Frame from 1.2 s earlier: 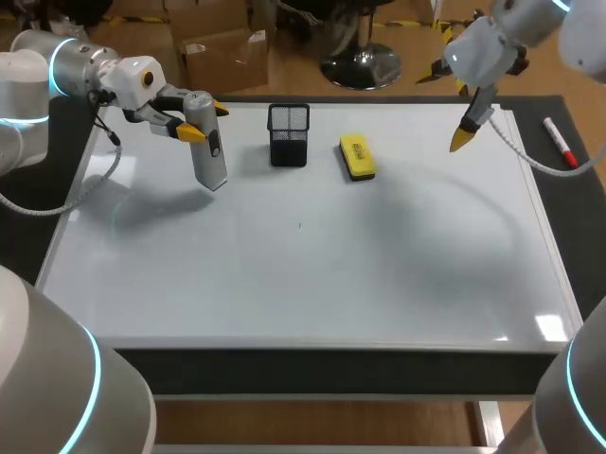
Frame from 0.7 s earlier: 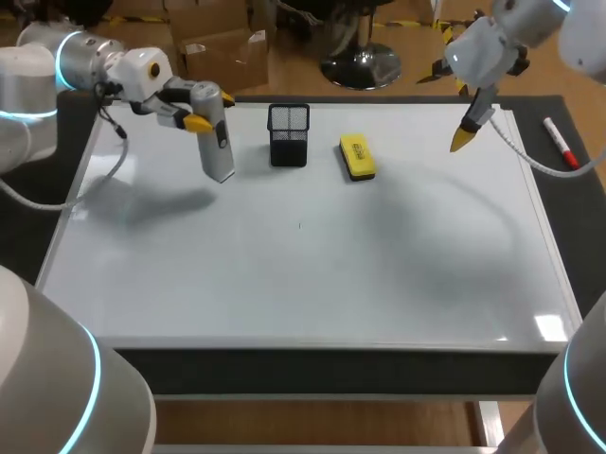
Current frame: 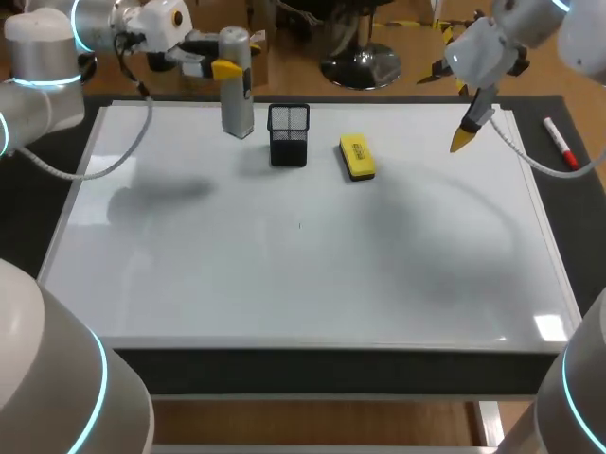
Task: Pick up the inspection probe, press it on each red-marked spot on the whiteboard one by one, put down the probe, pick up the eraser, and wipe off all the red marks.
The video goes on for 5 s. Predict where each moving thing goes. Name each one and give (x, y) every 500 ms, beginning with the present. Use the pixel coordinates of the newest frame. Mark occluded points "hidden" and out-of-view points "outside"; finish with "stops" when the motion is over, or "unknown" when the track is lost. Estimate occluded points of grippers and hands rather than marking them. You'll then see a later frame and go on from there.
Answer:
silver inspection probe: (237, 83) (263, 70) (280, 68) (283, 71) (287, 75) (289, 79) (290, 84) (290, 90) (289, 99) (288, 107) (288, 111)
robot's left gripper: (244, 59) (271, 41) (292, 41) (296, 44) (300, 46) (297, 49) (298, 53) (299, 60) (296, 70) (296, 79) (296, 84)

